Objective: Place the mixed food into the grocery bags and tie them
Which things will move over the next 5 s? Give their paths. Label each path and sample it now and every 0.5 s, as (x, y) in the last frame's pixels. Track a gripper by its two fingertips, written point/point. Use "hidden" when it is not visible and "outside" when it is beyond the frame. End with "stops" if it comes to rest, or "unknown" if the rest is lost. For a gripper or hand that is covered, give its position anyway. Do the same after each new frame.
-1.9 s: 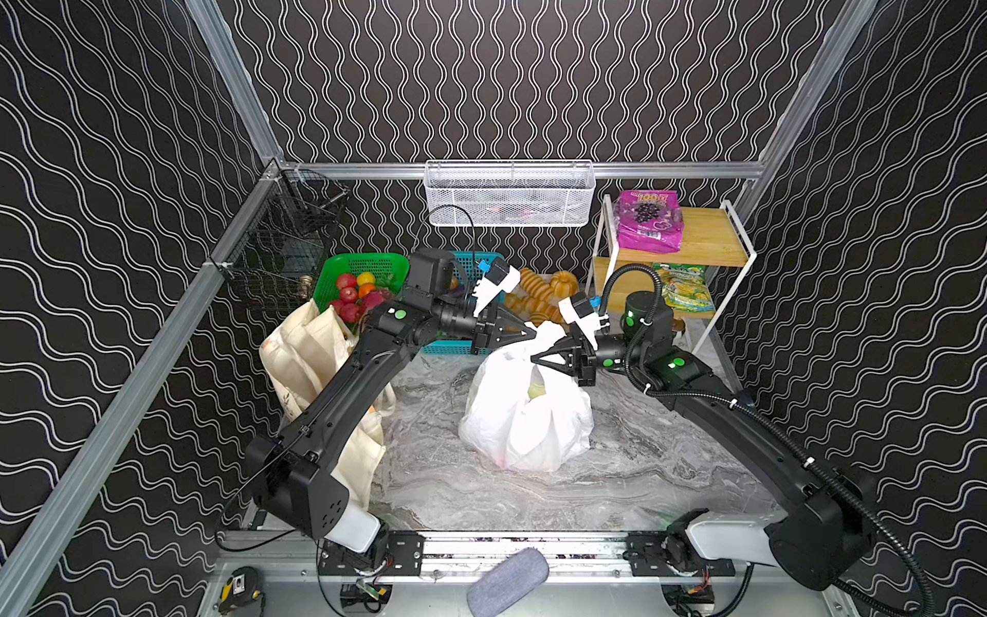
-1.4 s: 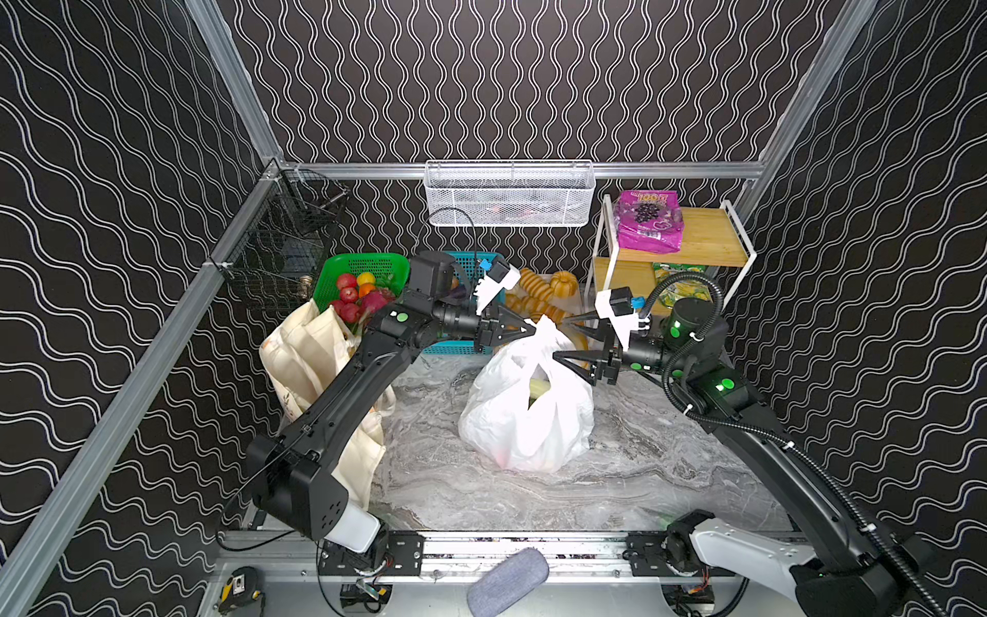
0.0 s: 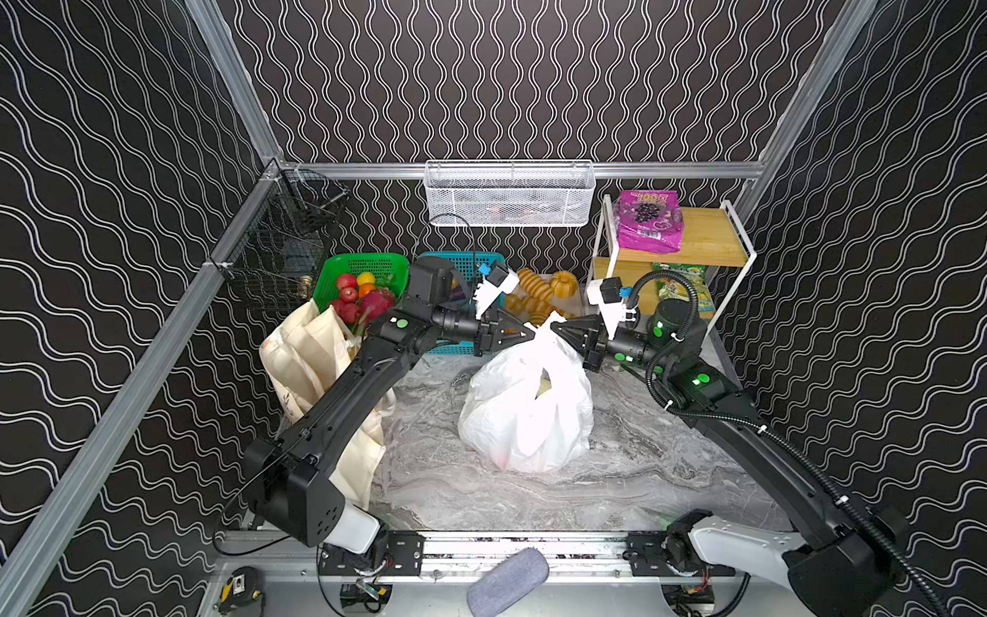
robot's left gripper: (533, 333)/(533, 335) (532, 334)/(534, 341) (541, 335)/(546, 350) (546, 343)/(546, 343) (541, 344)/(541, 344) (539, 352)/(539, 352) (528, 323)/(540, 355) (538, 299)/(542, 334) (551, 334)/(554, 366) (551, 338)/(557, 364) (551, 345)/(553, 351)

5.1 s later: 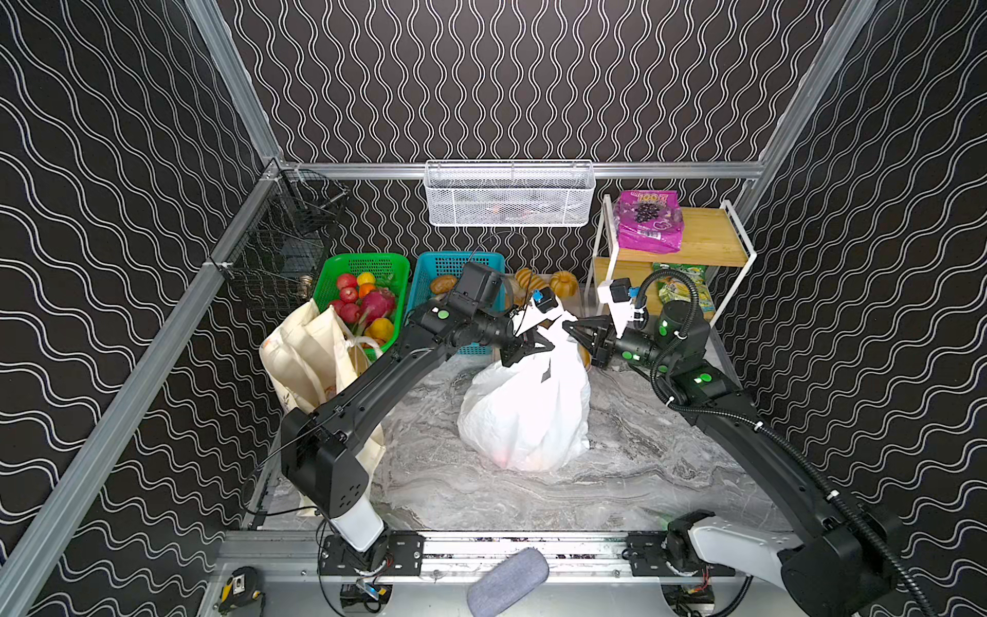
robot's left gripper: (553, 346)/(553, 348) (554, 347)/(554, 347) (541, 356)/(541, 356) (540, 351)/(542, 357) (531, 337)/(542, 376) (520, 299)/(539, 340) (524, 337)/(544, 363) (520, 341)/(543, 366) (514, 337)/(536, 364) (524, 353)/(538, 371) (524, 358)/(537, 374)
robot's right gripper: (563, 324)/(563, 324) (555, 318)/(555, 318) (537, 345)/(537, 345) (536, 357)/(536, 357) (538, 350)/(538, 350) (539, 346)/(539, 346) (540, 344)/(540, 344) (541, 343)/(541, 343) (539, 343)/(539, 343) (540, 340)/(540, 340) (534, 328)/(534, 328)

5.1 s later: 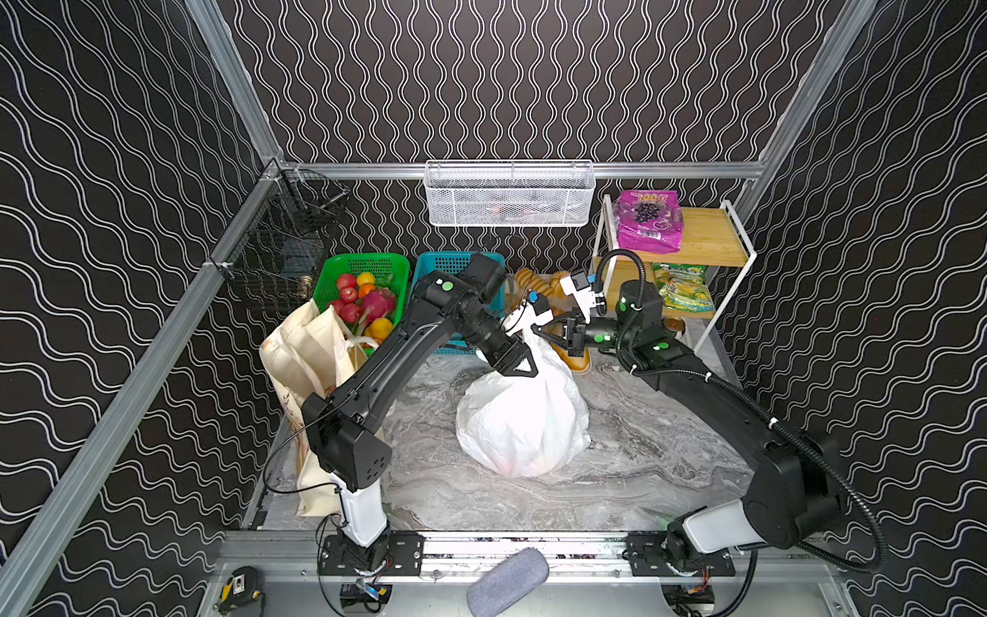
robot's left gripper: (525, 362)/(535, 374) (531, 362)/(531, 362) (529, 355)/(529, 355) (513, 371)/(513, 371) (527, 363)/(527, 364) (528, 365)/(528, 365) (529, 364)/(529, 364) (531, 367)/(531, 367) (537, 373)/(537, 373) (533, 366)/(535, 371) (516, 335)/(534, 358)
robot's right gripper: (531, 328)/(531, 328) (537, 315)/(537, 315) (517, 341)/(517, 341) (517, 376)/(517, 375) (557, 354)/(568, 340) (537, 385)/(554, 344) (531, 369)/(550, 342) (532, 368)/(555, 334) (523, 369)/(538, 343) (533, 358)/(534, 357) (545, 349)/(545, 349)

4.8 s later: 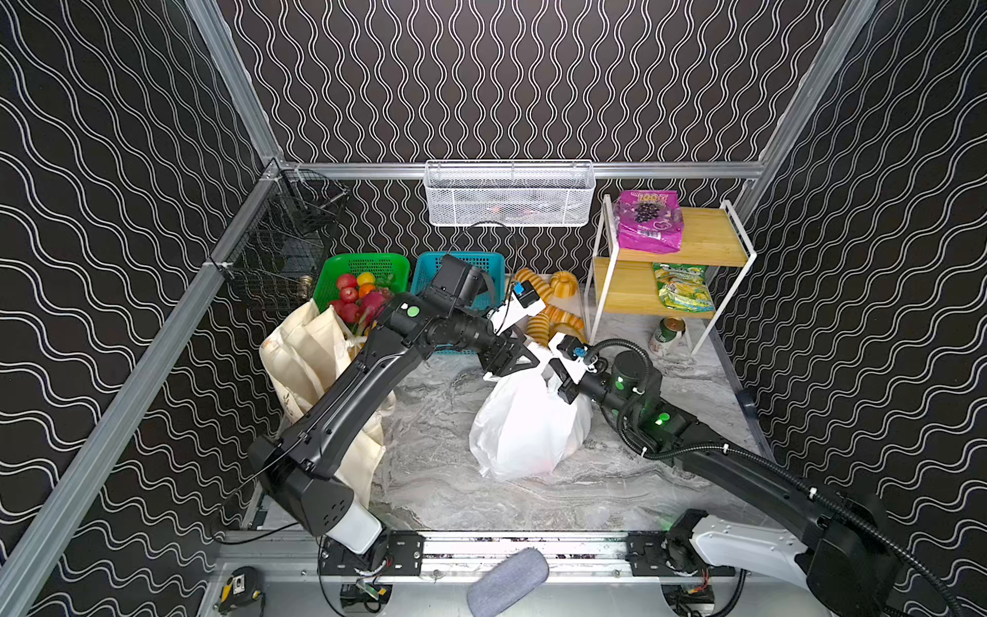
white plastic grocery bag: (529, 416) (532, 416) (532, 416) (529, 410) (544, 412) (536, 421) (541, 418) (549, 404) (544, 408) stops
robot's left gripper: (525, 341)/(537, 363) (522, 335)/(549, 368) (523, 338)/(547, 367) (530, 351)/(530, 351) (550, 358)/(550, 358) (555, 372)/(555, 372) (541, 367)/(541, 367) (544, 346)/(544, 346) (540, 359)/(540, 359) stops
robot's right gripper: (541, 351)/(541, 351) (548, 350)/(548, 350) (549, 353)/(549, 353) (548, 354)/(548, 354) (567, 350)/(569, 349) (555, 371)/(570, 352) (558, 356)/(558, 355) (571, 347)/(572, 347) (567, 370)/(584, 357) (580, 365)/(598, 347) (575, 352)/(592, 333)

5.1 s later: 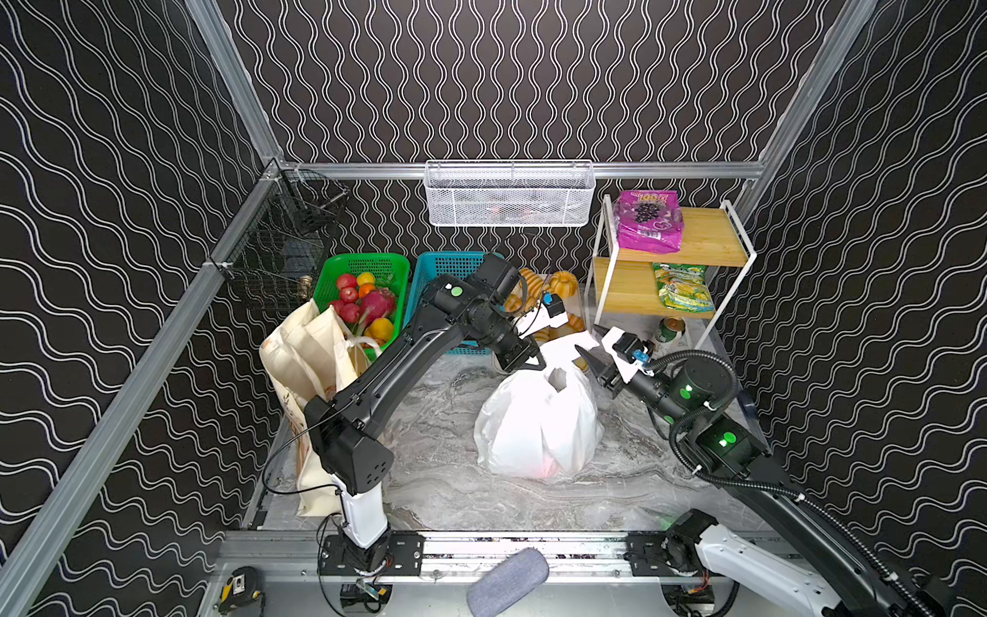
robot's left gripper: (543, 367)/(543, 367) (544, 366)/(545, 368) (548, 365)/(548, 365) (546, 356)/(546, 357) (546, 356)/(546, 356) (544, 353)/(548, 357) (541, 350)/(546, 356) (536, 348)/(537, 349) (536, 351)/(536, 351) (541, 356)/(541, 356) (543, 356)/(543, 356)
robot's right gripper: (576, 346)/(592, 328) (565, 337)/(565, 336) (560, 332)/(560, 331) (590, 319)/(604, 311) (567, 323)/(568, 323) (556, 315)/(556, 315) (541, 320)/(541, 320) (528, 339)/(529, 339) (566, 333)/(578, 323) (552, 372)/(567, 337) (553, 345)/(568, 318)

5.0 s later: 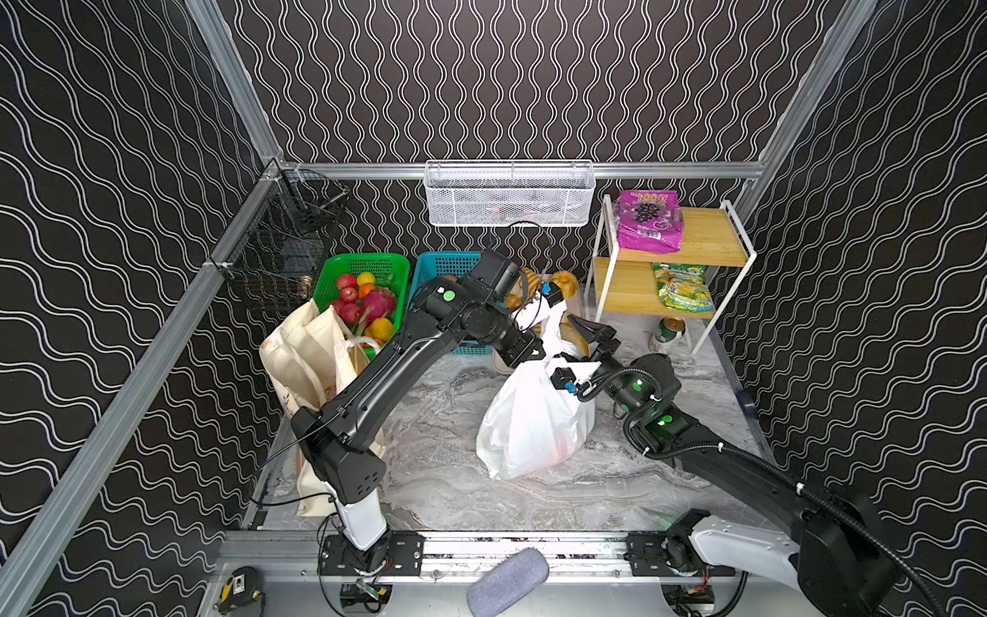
white plastic grocery bag: (537, 409) (537, 409) (538, 416) (539, 416) (540, 415) (540, 415) (540, 418) (541, 418) (539, 417) (537, 415) (566, 411)
robot's left gripper: (543, 356)/(543, 356) (547, 358)/(547, 358) (547, 360)/(547, 360) (531, 341)/(549, 363) (505, 352)/(536, 375) (530, 354)/(558, 363) (541, 359)/(557, 363) (536, 369)/(557, 371) (551, 372)/(553, 372) (550, 355)/(550, 355) (565, 350)/(565, 351)
robot's right gripper: (553, 345)/(568, 318) (543, 342)/(555, 317) (541, 341)/(542, 338) (549, 347)/(550, 347) (553, 346)/(553, 346) (552, 346)/(553, 346) (551, 344)/(551, 344) (553, 345)/(553, 345) (553, 344)/(553, 344) (556, 342)/(556, 342) (588, 345)/(588, 345)

